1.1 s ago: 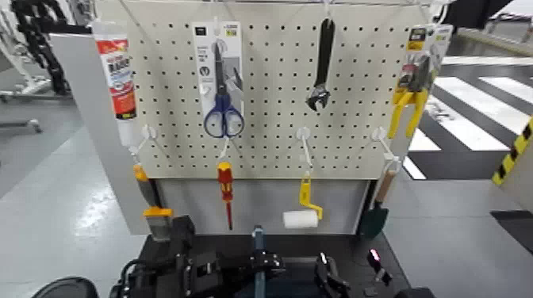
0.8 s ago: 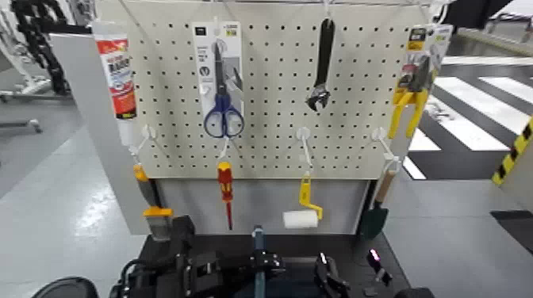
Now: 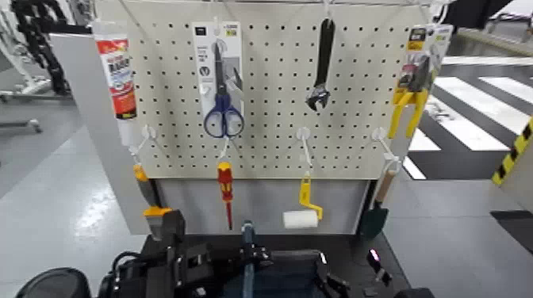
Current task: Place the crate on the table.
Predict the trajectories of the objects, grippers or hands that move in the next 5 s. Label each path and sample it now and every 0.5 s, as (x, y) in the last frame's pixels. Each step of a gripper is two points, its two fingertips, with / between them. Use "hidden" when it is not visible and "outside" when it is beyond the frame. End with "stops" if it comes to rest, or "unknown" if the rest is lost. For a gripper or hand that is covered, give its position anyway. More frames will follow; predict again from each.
blue crate with handle: (254, 287) (253, 283) (253, 279) stops
left gripper: (267, 252)/(271, 261) (263, 243)/(267, 252) (263, 237)/(267, 246) (266, 232)/(269, 241) (266, 232)/(269, 240) (265, 232)/(268, 241) (264, 233)/(267, 241) (263, 228)/(265, 242) (260, 222)/(261, 242) (253, 222)/(244, 239) (245, 221)/(227, 236)

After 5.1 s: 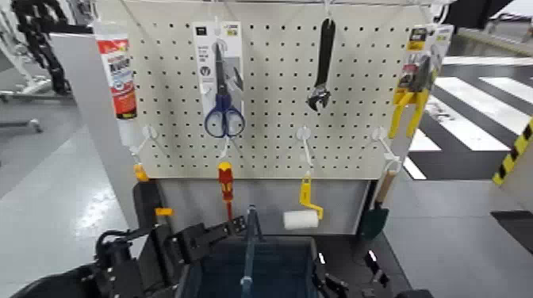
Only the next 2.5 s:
left gripper: (244, 221)/(224, 236) (223, 234)/(190, 234) (202, 246)/(159, 240) (188, 257)/(138, 251) (185, 263)/(132, 258) (184, 262)/(131, 258)

